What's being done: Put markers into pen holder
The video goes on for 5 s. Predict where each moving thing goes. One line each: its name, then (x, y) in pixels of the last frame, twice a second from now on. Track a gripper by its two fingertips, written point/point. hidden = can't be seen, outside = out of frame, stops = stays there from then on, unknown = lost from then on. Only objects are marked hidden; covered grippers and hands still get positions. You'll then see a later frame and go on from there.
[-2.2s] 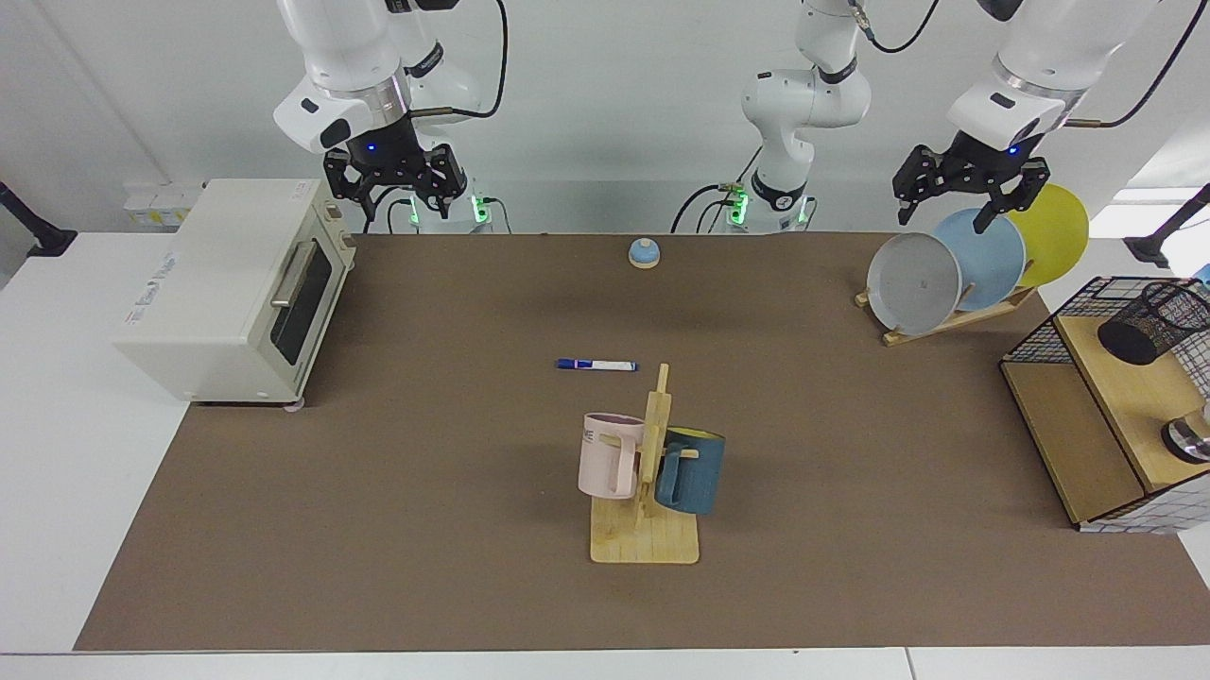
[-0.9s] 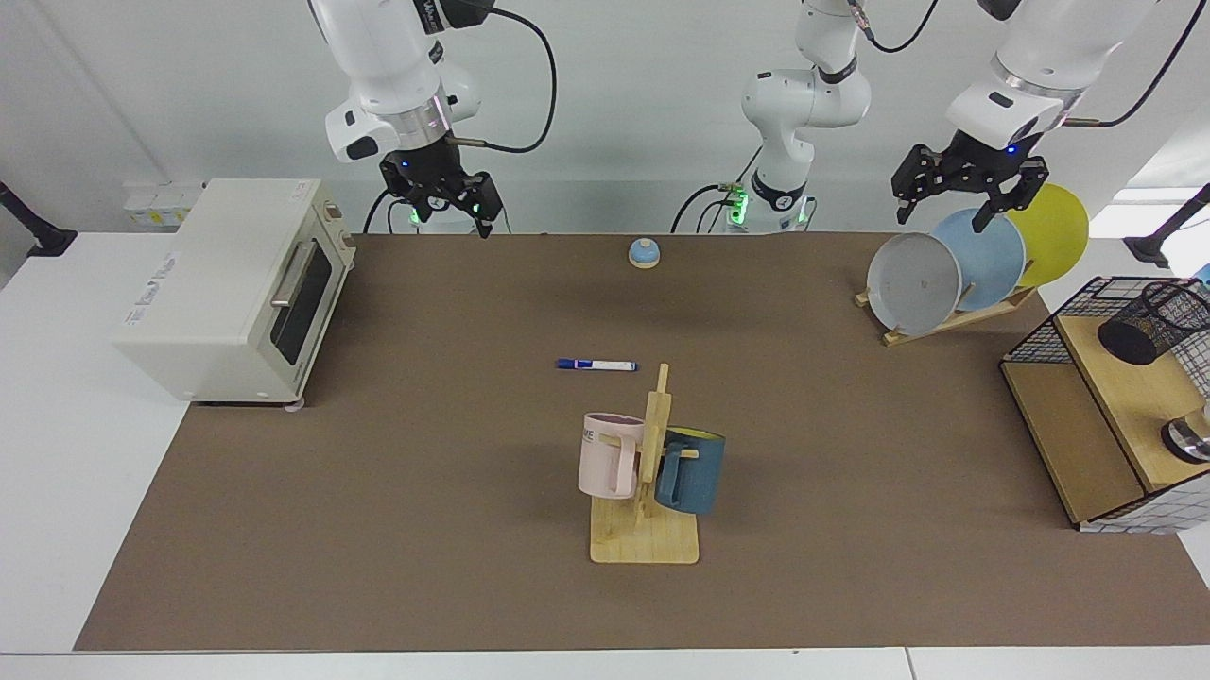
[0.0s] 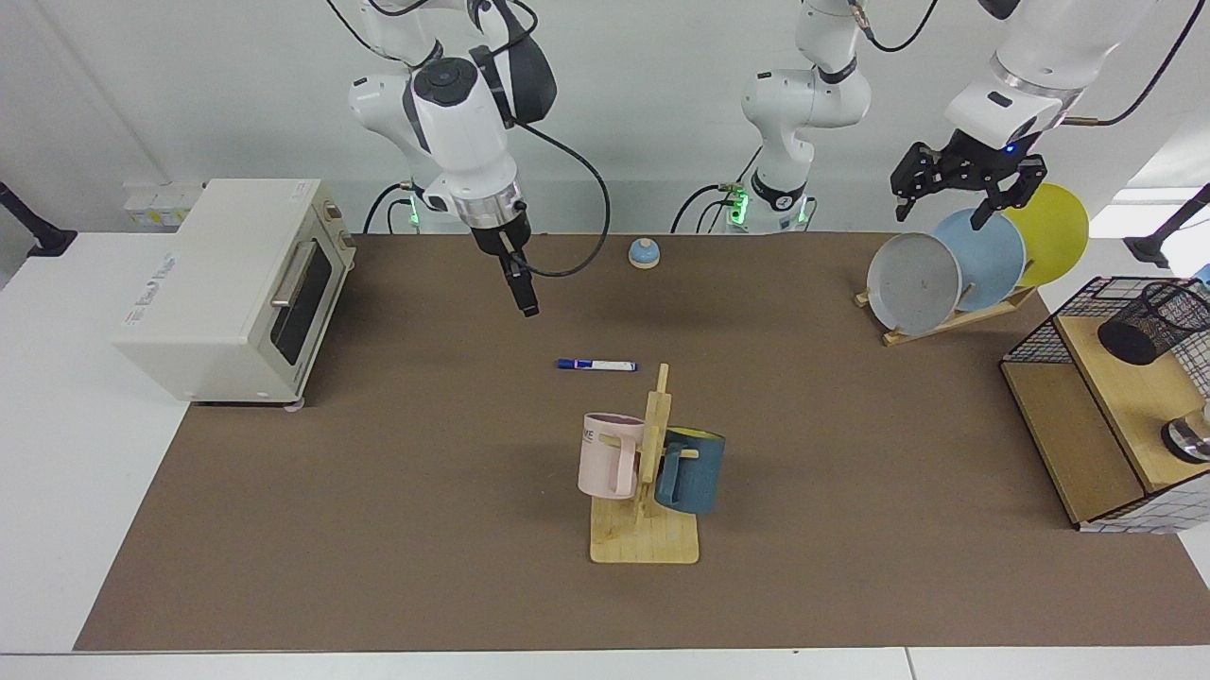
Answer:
blue-capped white marker: (596, 365) (596, 365) (596, 365) (596, 365) (596, 365) (596, 365) (596, 365) (597, 367) (597, 367) (597, 365) (579, 339)
robot's right gripper: (519, 274)/(532, 314) (558, 302)/(563, 340) (593, 314)/(596, 350) (597, 331)/(602, 366) (593, 340)/(598, 375) (589, 348)/(596, 382) (591, 351)/(598, 384) (594, 361)/(599, 379) (596, 367)/(597, 375) (593, 360)/(595, 368) (573, 337)/(574, 345)

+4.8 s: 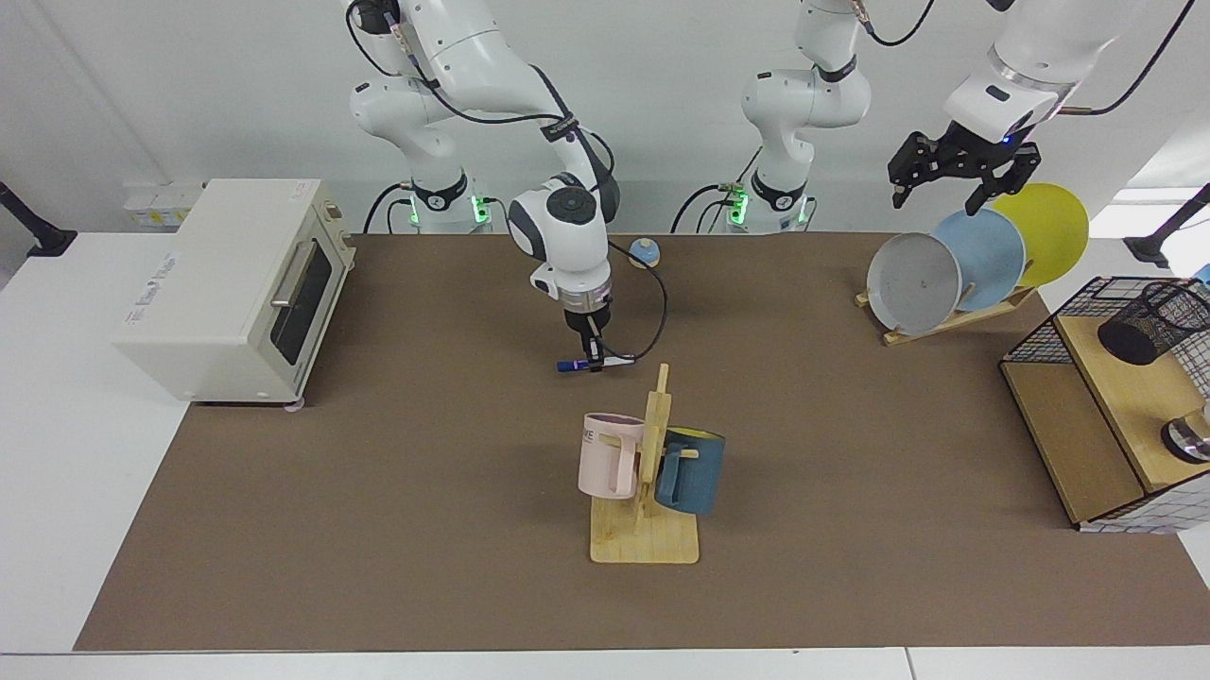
blue-capped white marker: (597, 365) (558, 309) (551, 280) (562, 226) (585, 229) (609, 226) (641, 219) stops
robot's left gripper: (895, 205)/(963, 212) (880, 204)/(948, 212) (837, 198)/(904, 213) (767, 185)/(825, 215) (721, 188)/(758, 229) (683, 192)/(705, 230) (668, 197)/(685, 228) (658, 198)/(672, 227) (649, 200)/(660, 225) (655, 215)/(659, 223) (654, 215)/(658, 223)
robot's right gripper: (587, 353)/(589, 361) (558, 310)/(559, 318) (539, 251)/(541, 260) (559, 226)/(562, 234) (590, 232)/(590, 240) (616, 219)/(618, 226) (646, 219)/(649, 226) (644, 220)/(648, 226) (641, 221)/(646, 227) stops

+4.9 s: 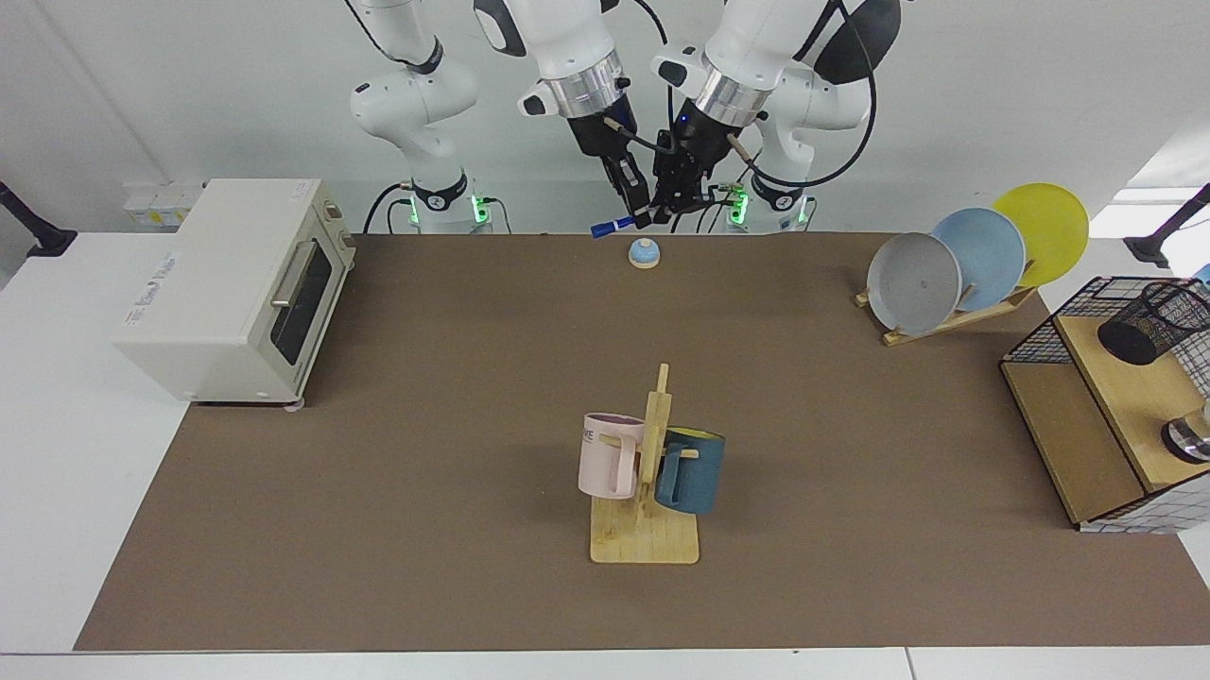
blue-capped white marker: (641, 219) (641, 219) (652, 224) (669, 231) (706, 242) (726, 242) (756, 235) stops
robot's left gripper: (654, 215)/(658, 223) (655, 215)/(659, 224) (669, 219)/(673, 228) (694, 228)/(699, 236) (725, 233)/(732, 241) (766, 224)/(774, 232) (774, 220)/(782, 228) stops
robot's right gripper: (637, 218)/(645, 228) (620, 200)/(639, 229) (554, 200)/(587, 226) (500, 203)/(550, 221) (423, 228)/(484, 233) (364, 241)/(428, 240) (333, 238)/(403, 237) (316, 249)/(387, 249) (323, 237)/(391, 238) stops

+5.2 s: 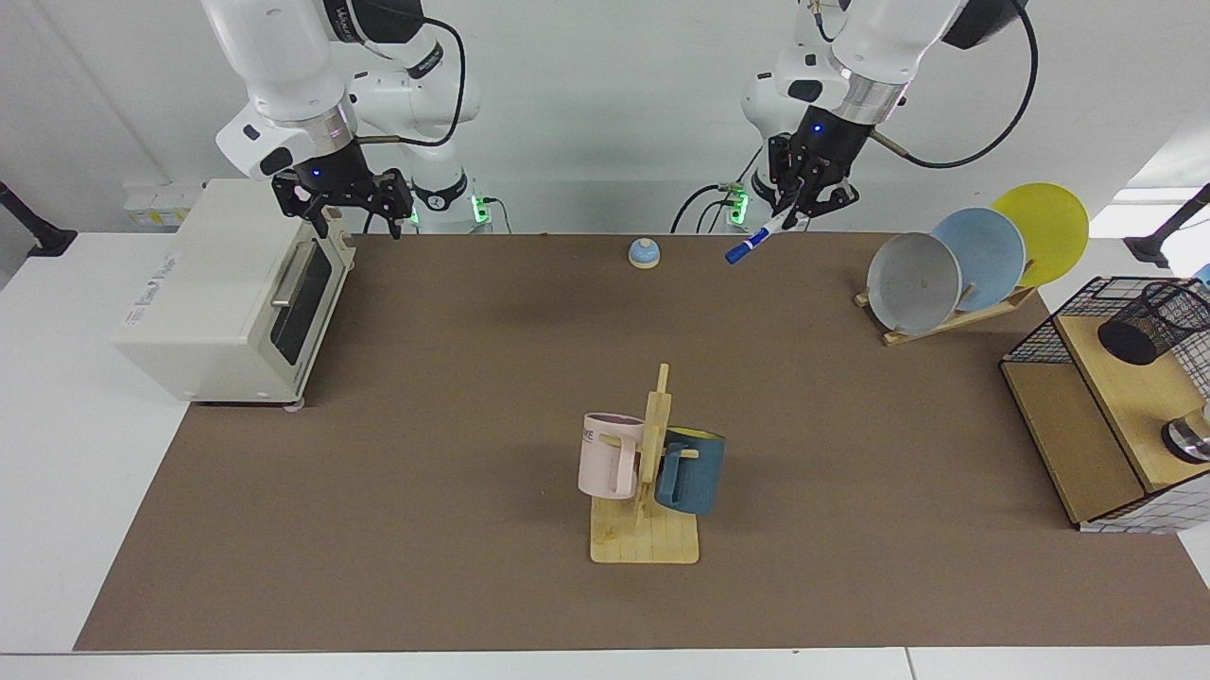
blue-capped white marker: (764, 234) (769, 234) (833, 244) (958, 253) (1094, 252) (1207, 256) (1208, 276) (1204, 290) (1191, 297) (1172, 308) (1167, 312)
robot's left gripper: (778, 220)/(786, 228) (782, 221)/(790, 229) (827, 229)/(836, 236) (1001, 232)/(1010, 239) (1184, 216)/(1195, 222) outside outside outside outside (1198, 294)/(1201, 303) (1193, 296)/(1196, 305)

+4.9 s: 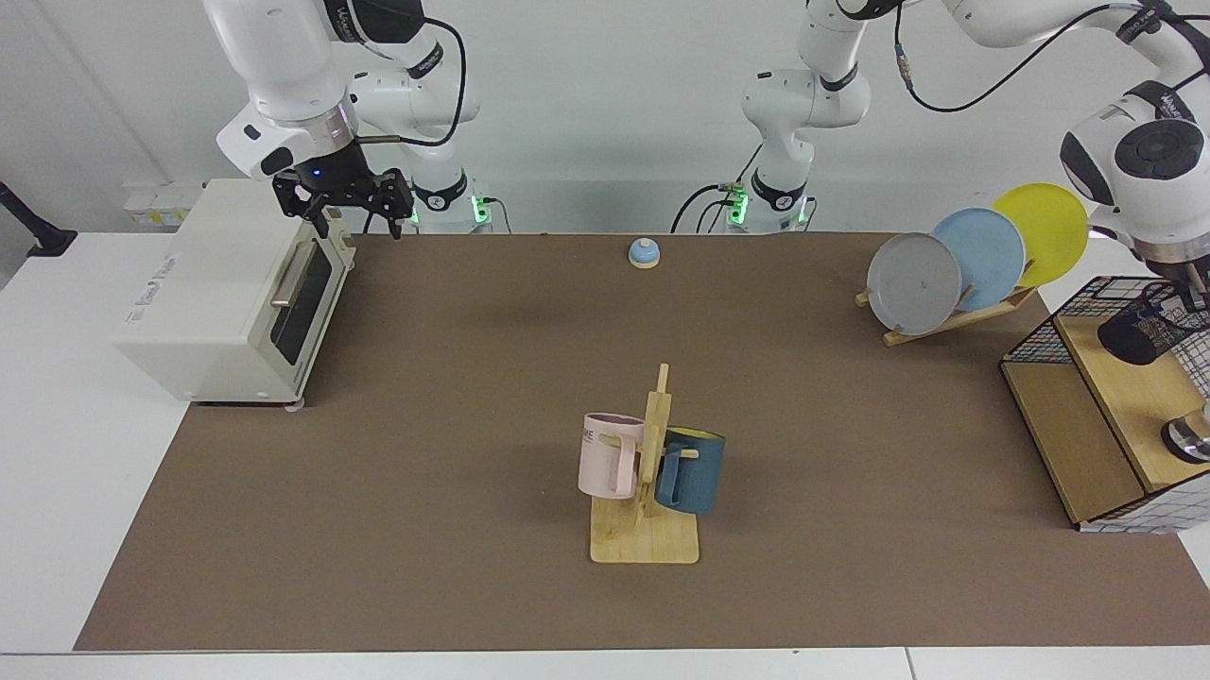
robot's left gripper: (1192, 296)/(1196, 306) (1193, 295)/(1196, 305) (1183, 279)/(1200, 318) (1182, 271)/(1204, 321) outside (1146, 214)/(1203, 253) (1003, 220)/(1072, 249) (872, 216)/(939, 232) (871, 214)/(940, 228) (891, 217)/(961, 227) (894, 219)/(964, 229)

